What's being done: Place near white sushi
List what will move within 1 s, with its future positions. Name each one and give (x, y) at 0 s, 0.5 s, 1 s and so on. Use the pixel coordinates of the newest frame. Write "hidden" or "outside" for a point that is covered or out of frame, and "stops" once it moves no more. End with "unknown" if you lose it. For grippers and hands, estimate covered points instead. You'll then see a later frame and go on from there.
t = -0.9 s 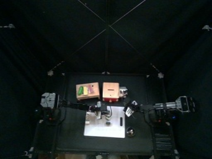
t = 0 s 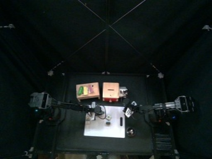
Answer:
robot's left gripper: (103, 113) (96, 114) (93, 113)

